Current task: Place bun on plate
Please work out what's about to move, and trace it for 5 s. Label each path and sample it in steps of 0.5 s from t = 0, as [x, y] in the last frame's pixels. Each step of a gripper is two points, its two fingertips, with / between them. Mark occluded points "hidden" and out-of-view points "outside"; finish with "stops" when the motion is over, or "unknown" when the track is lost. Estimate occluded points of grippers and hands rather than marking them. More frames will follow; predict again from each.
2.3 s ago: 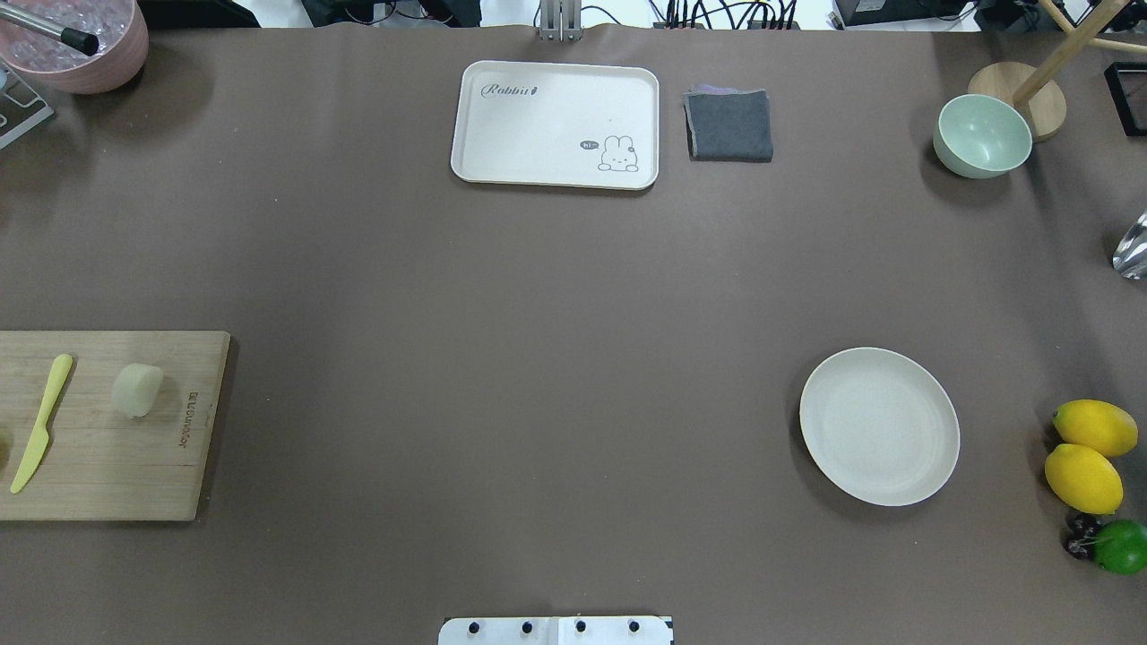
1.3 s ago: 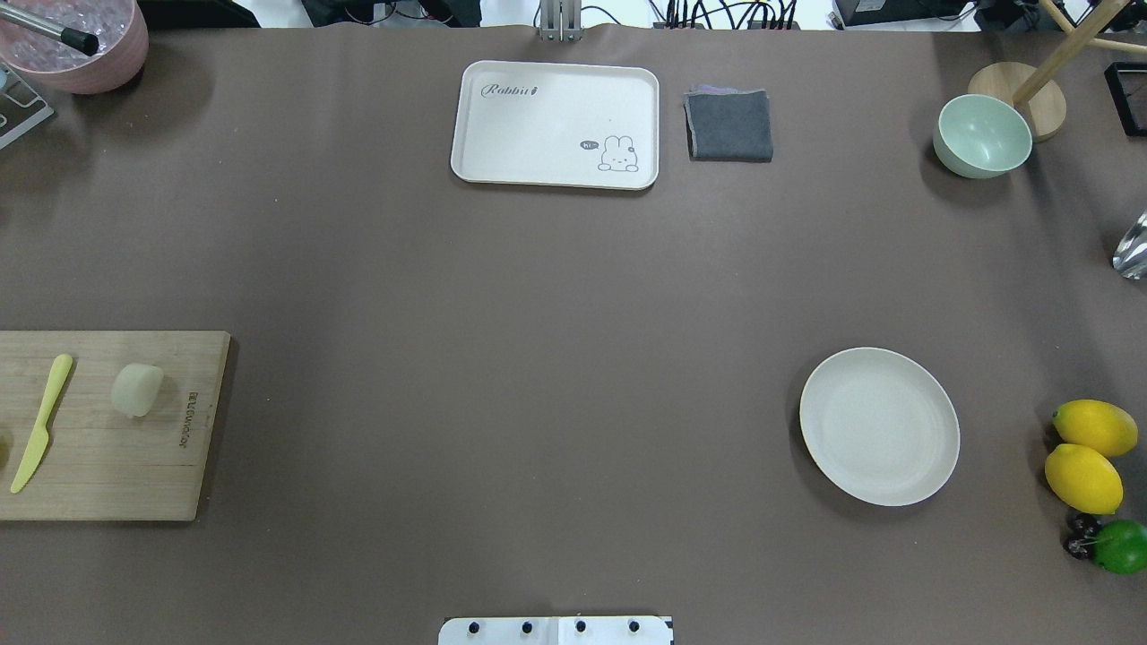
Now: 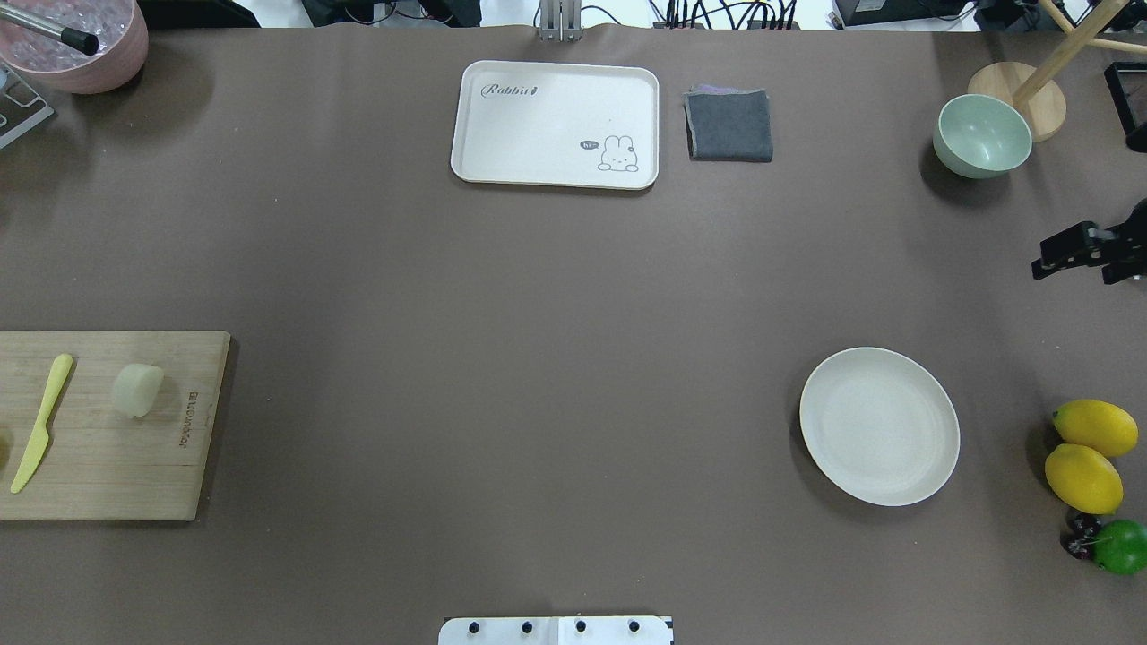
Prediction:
round white plate: [880, 426] [880, 426] [880, 426] [880, 426] [862, 414] [740, 376] [620, 369] [566, 359] stops
pale steamed bun: [136, 389] [136, 389] [136, 389] [136, 389] [136, 389] [136, 389] [136, 389] [136, 389] [136, 389] [136, 389] [158, 381]
robot's left gripper: outside outside outside outside/[0, 211] outside/[26, 223] [24, 244]/[89, 248] [52, 321]/[116, 324] [76, 364]/[139, 370] [89, 382]/[146, 391] [102, 386]/[151, 394] [121, 386]/[153, 392]
robot's right gripper: [1024, 280]/[1089, 284] [946, 355]/[1003, 355] [921, 399]/[972, 396] [922, 411]/[959, 408] [921, 407]/[928, 406] [820, 370]/[823, 370] [685, 371]/[688, 372] [633, 364]/[636, 364] [632, 364]/[635, 365] [630, 366]/[633, 366] [615, 358]/[652, 365]

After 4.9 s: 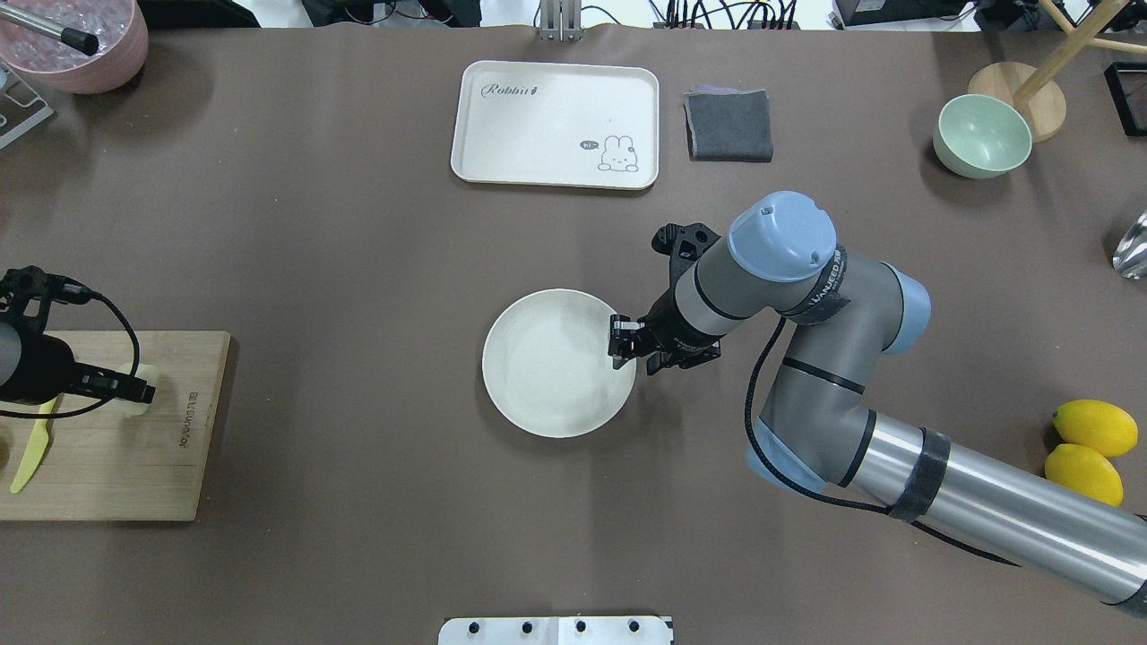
pale steamed bun: [136, 389] [213, 360] [289, 332] [397, 327] [522, 348] [576, 354] [570, 357] stops
robot's left gripper: [116, 386]/[152, 393] [137, 381]/[161, 386] [231, 335]/[254, 339] [387, 317]/[413, 318] [513, 350]/[541, 350] [547, 359]/[580, 358] [535, 348]/[585, 346] [381, 246]/[453, 251] [79, 205]/[150, 225] outside outside
robot's right gripper: [620, 363]/[645, 368] [621, 339]/[682, 352] [711, 300]/[771, 317] [837, 271]/[894, 280] [926, 255]/[980, 257] [964, 234]/[1018, 236] [979, 220]/[1033, 223] [1041, 196]/[1097, 193] outside outside outside

